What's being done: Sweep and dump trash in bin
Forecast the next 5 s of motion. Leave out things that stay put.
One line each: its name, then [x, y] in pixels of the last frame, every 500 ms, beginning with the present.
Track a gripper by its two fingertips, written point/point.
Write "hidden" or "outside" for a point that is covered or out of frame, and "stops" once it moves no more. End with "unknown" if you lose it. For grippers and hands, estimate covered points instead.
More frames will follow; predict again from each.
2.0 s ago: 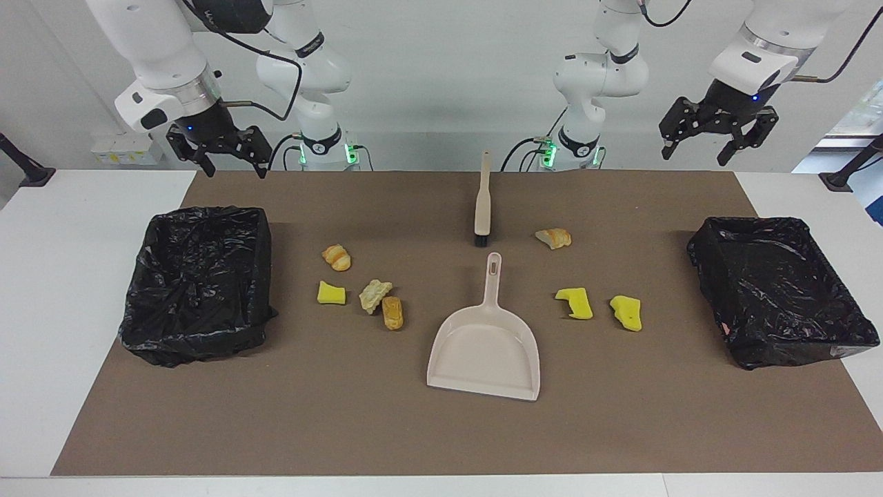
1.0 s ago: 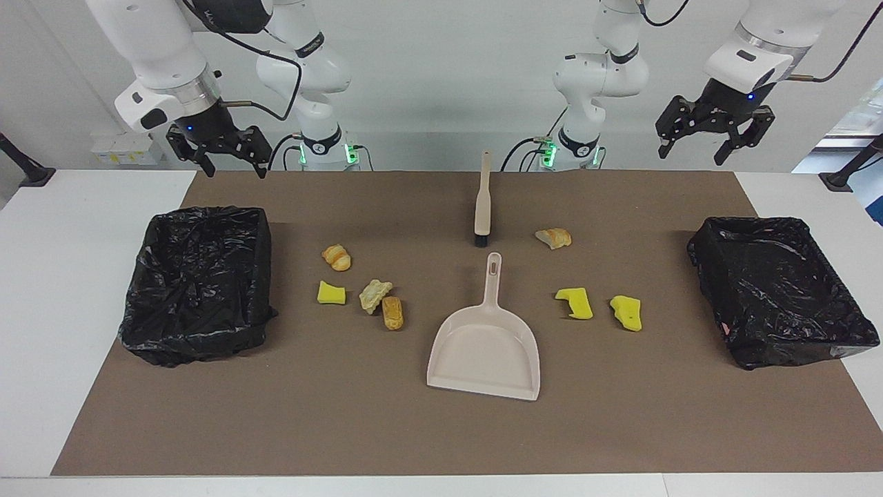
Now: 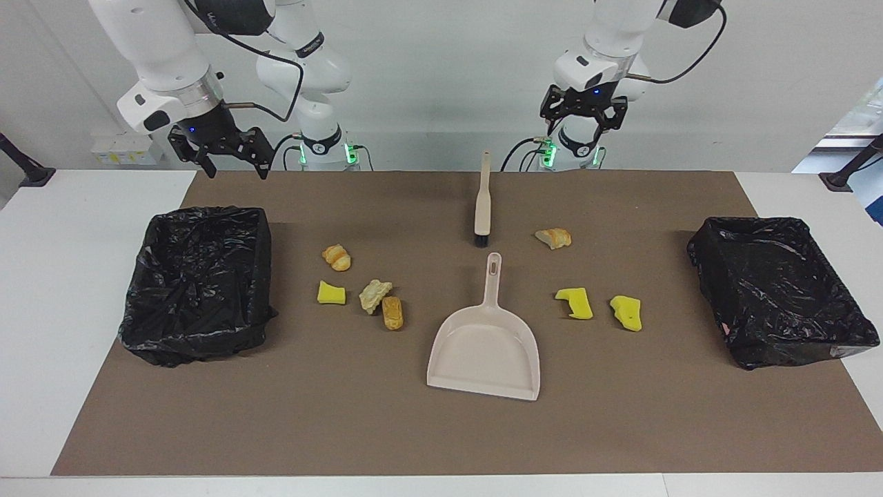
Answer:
beige hand brush: [483, 199] [483, 199] [483, 199] [482, 200] [486, 206] [513, 218] [551, 240] [593, 270] [638, 301] [660, 344] [641, 334]
small croissant piece: [553, 237] [553, 237] [553, 237] [553, 237] [553, 237] [554, 237] [559, 238] [568, 239] stops
L-shaped yellow sponge piece: [575, 302] [575, 302] [575, 302] [575, 302] [575, 302] [575, 302] [579, 306] [591, 319] stops
robot's left gripper: [550, 133]/[592, 139] [491, 145]/[527, 151] [469, 168]/[500, 174] [472, 176]/[493, 180] [484, 174]/[493, 175] [511, 187]/[520, 188] [550, 206]/[559, 208] [591, 232]/[602, 235] [656, 263]/[668, 269] [694, 315]/[705, 324] [677, 312]/[685, 322]
robot's right gripper: [215, 175]/[263, 176] [224, 192]/[272, 193] [237, 219]/[285, 218] [240, 223]/[289, 221] [251, 227]/[299, 225] [293, 242]/[339, 244] [353, 252]/[397, 257] [426, 259]/[467, 267] [467, 268]/[505, 276] stops

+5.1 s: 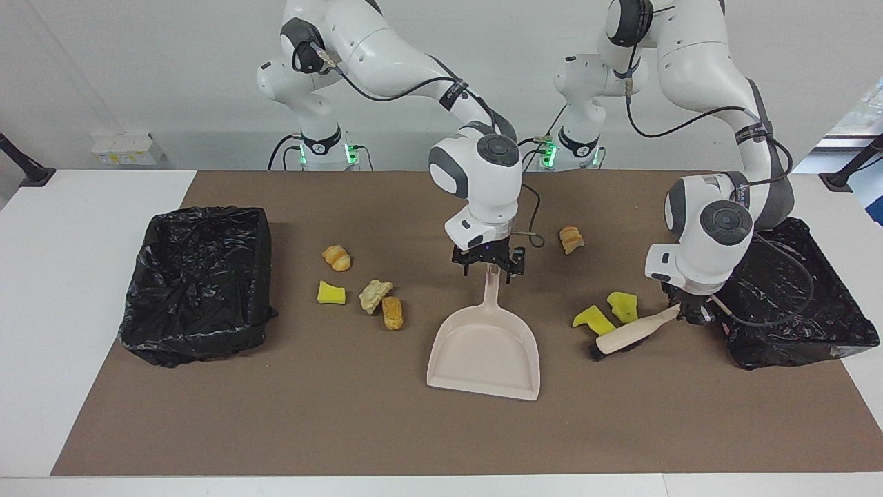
beige hand brush: [637, 331] [623, 287] [621, 265] [643, 255] [646, 246] [629, 240] [600, 240] [588, 229] [594, 217] [580, 218] [568, 231]
beige dustpan: [484, 340] [484, 340] [484, 340] [484, 340] [486, 340] [490, 341] [477, 345] [456, 334] [455, 301] [463, 291] [473, 292]
small croissant piece: [571, 239] [571, 239] [571, 239] [571, 239] [571, 239] [571, 239] [570, 238] [560, 232] [560, 232] [560, 232] [553, 235]
L-shaped yellow sponge piece: [595, 319] [578, 285] [570, 279] [570, 279] [570, 279] [570, 279] [566, 279] [552, 280] stops
irregular yellow sponge piece: [624, 306] [600, 276] [592, 268] [592, 268] [592, 268] [591, 268] [582, 267] [564, 262] stops
robot's left gripper: [673, 307]/[680, 316] [655, 263]/[662, 272] [650, 233]/[659, 240] [653, 218]/[664, 222] [641, 211]/[652, 211] [616, 211]/[626, 210] [580, 213]/[589, 212] [573, 198]/[582, 196] [576, 188]/[584, 185] [553, 192]/[561, 188] [546, 212]/[554, 208]
robot's right gripper: [468, 274]/[506, 282] [467, 275]/[505, 282] [466, 276]/[504, 283] [469, 276]/[505, 283] [481, 281]/[495, 283] [476, 277]/[490, 276] [429, 285]/[442, 280] [395, 290]/[404, 280] [400, 288]/[402, 276] [412, 286]/[411, 275] [419, 290]/[418, 279]

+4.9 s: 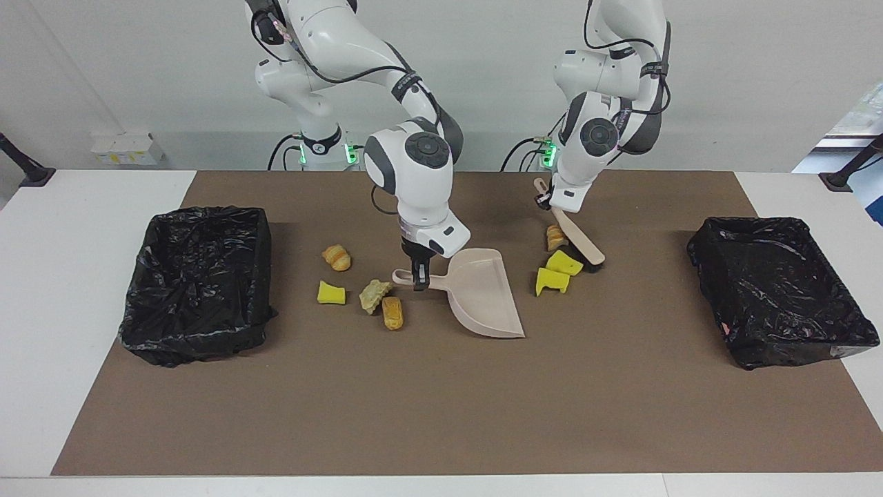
beige hand brush: [571, 229] [545, 241] [514, 251] [520, 232] [531, 209] [522, 210] [511, 216] [507, 219] [506, 216] [497, 200] [485, 185]
beige dustpan: [472, 291] [477, 293] [480, 294] [478, 295] [463, 277] [459, 267] [458, 266] [451, 273] [442, 279] [375, 275] [299, 270]
small croissant piece: [556, 235] [531, 234] [518, 235] [519, 236] [519, 236] [515, 237] [498, 245] [481, 259] [466, 269] [403, 264] [332, 258]
L-shaped yellow sponge piece: [552, 280] [507, 291] [481, 298] [479, 301] [465, 282] [461, 272] [460, 270] [450, 279] [438, 287] [369, 284] [291, 280]
irregular yellow sponge piece: [564, 262] [527, 268] [492, 273] [485, 273] [471, 257] [467, 247] [466, 247] [457, 256] [445, 261] [381, 256] [307, 249]
robot's left gripper: [546, 208]/[554, 204] [536, 223]/[545, 221] [503, 221]/[513, 222] [504, 200]/[514, 199] [504, 179]/[512, 174] [497, 186]/[505, 182] [485, 195]/[494, 193] [476, 201]/[485, 200] [491, 182]/[500, 181] [488, 160]/[497, 159] [475, 155]/[483, 154]
robot's right gripper: [418, 290]/[417, 279] [423, 292]/[422, 281] [425, 296]/[424, 285] [423, 296]/[422, 284] [408, 276]/[407, 265] [405, 263]/[404, 253] [408, 262]/[408, 252] [405, 266]/[405, 256] [386, 269]/[388, 258] [319, 269]/[323, 257] [225, 256]/[232, 244]

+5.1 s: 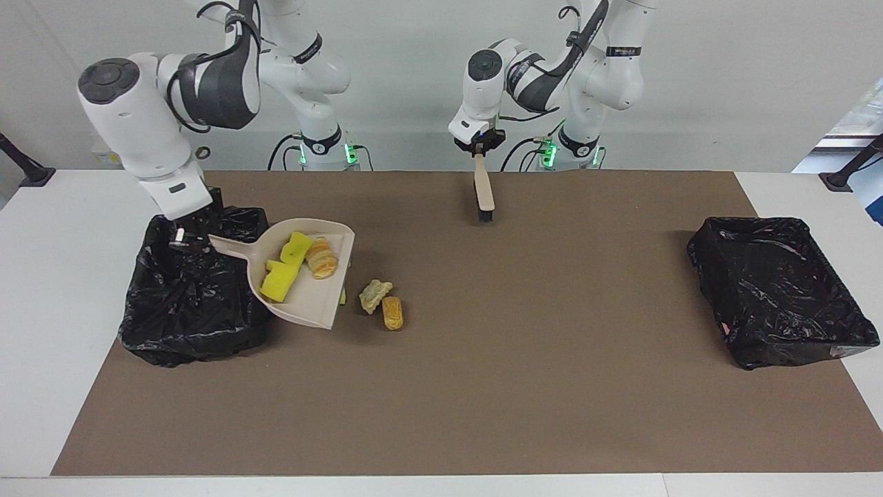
beige dustpan: [287, 269] [205, 251] [149, 241] [128, 235] [127, 230] [169, 230] [232, 245] [291, 273] [346, 289] [412, 304] [472, 308]
small croissant piece: [320, 257] [250, 244] [230, 258] [237, 270] [239, 269] [239, 269] hidden [239, 269] stops
L-shaped yellow sponge piece: [279, 279] [205, 262] [175, 262] [182, 280] [193, 300] stops
irregular yellow sponge piece: [295, 248] [224, 233] [190, 233] [187, 247] [188, 261] hidden [188, 261] stops
robot's left gripper: [472, 156]/[481, 155] [469, 164]/[477, 163] [471, 164]/[480, 163] [467, 165]/[488, 163] [476, 168]/[511, 170] [552, 166]/[596, 170] [646, 149]/[697, 156] [672, 160]/[724, 166] [679, 159]/[731, 165] stops
robot's right gripper: [212, 254]/[218, 241] [126, 235]/[132, 222] [64, 214]/[70, 200] [54, 204]/[59, 190] [49, 195]/[55, 181] [94, 198]/[100, 185] [155, 215]/[163, 204] [223, 222]/[236, 213] [299, 226]/[313, 220] [394, 240]/[408, 238] [465, 247]/[478, 247]

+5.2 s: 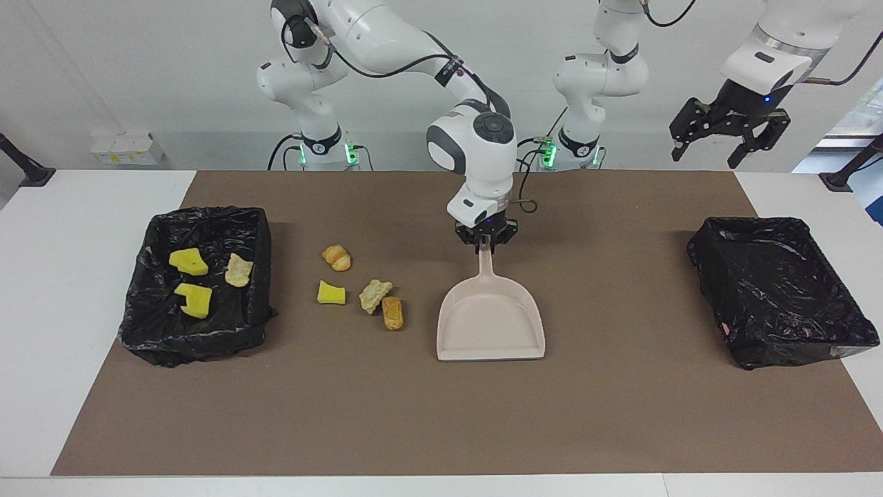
beige hand brush: hidden [479, 197] [479, 197] [479, 197] [478, 198] [458, 198] [395, 214] [321, 237] [332, 247] [351, 249] [349, 246]
beige dustpan: [490, 309] [493, 309] [493, 309] [493, 309] [493, 309] [493, 309] [493, 309] [493, 309] [493, 309] [491, 307] [499, 294]
small striped croissant: [337, 257] [337, 257] [337, 257] [337, 257] [337, 257] [337, 257] [337, 257] [337, 257] [354, 259] [370, 262] [375, 262]
small yellow sponge block: [331, 293] [331, 293] [331, 293] [331, 293] [331, 293] [331, 293] [331, 293] [331, 293] [341, 297] [351, 302] [354, 305]
robot's left gripper: [679, 158]/[731, 164] [676, 157]/[728, 163] [678, 158]/[730, 164] [681, 166]/[734, 172] [672, 167]/[723, 174] [670, 174]/[721, 180] [595, 209]/[644, 219] [501, 247]/[543, 253] [471, 262]/[507, 268] [479, 268]/[494, 270] [503, 248]/[516, 250]
robot's right gripper: [478, 252]/[490, 252] [472, 239]/[506, 239] [471, 192]/[504, 193] [465, 175]/[496, 176] [472, 177]/[484, 177] [463, 169]/[472, 170] [405, 178]/[415, 181] [340, 203]/[349, 208] [336, 219]/[345, 222] [362, 215]/[372, 216] [345, 208]/[356, 209]

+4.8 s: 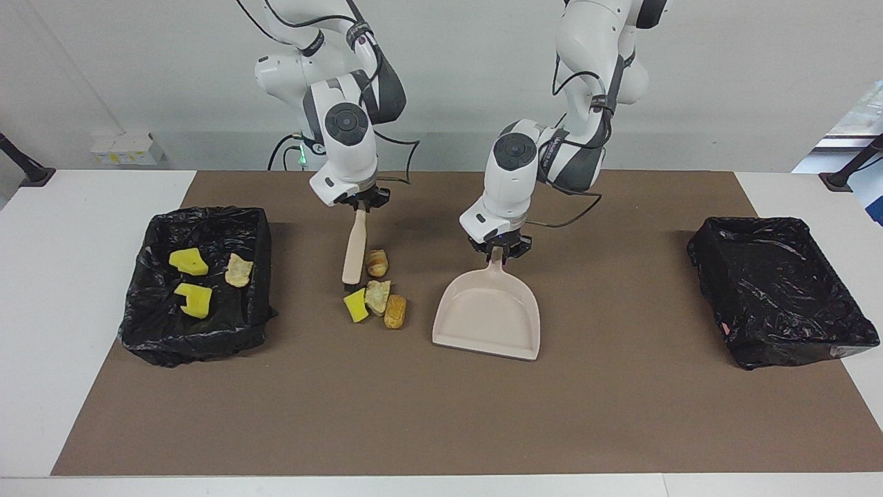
beige hand brush: [356, 246] [339, 247] [341, 250] [323, 255] [329, 274] [354, 281] [394, 271] [439, 251] [414, 237] [359, 226] [363, 242]
beige dustpan: [488, 304] [515, 280] [516, 275] [495, 274] [490, 269] [489, 262] stops
small yellow sponge block: [356, 305] [350, 304] [350, 303] [347, 306] [350, 307] [375, 302] [416, 287] [463, 268] [476, 263] stops
pale crumpled food scrap: [377, 295] [377, 295] [377, 295] [377, 295] [377, 295] [392, 290] [424, 272] [462, 249] [474, 242] stops
golden bread roll: [395, 312] [395, 312] [395, 312] [395, 312] [395, 312] [403, 312] [419, 317] [435, 325] stops
robot's left gripper: [488, 261]/[501, 263] [531, 232]/[544, 236] [547, 229]/[560, 236] [524, 232]/[534, 240] stops
robot's right gripper: [359, 209]/[368, 210] [336, 210]/[346, 210] [336, 216]/[346, 215] [321, 215]/[331, 215] [319, 244]/[329, 243] [340, 250]/[350, 249] [382, 245]/[391, 243] [429, 225]/[438, 222] [397, 200]/[407, 198] [364, 188]/[373, 191] [373, 208]/[382, 211]

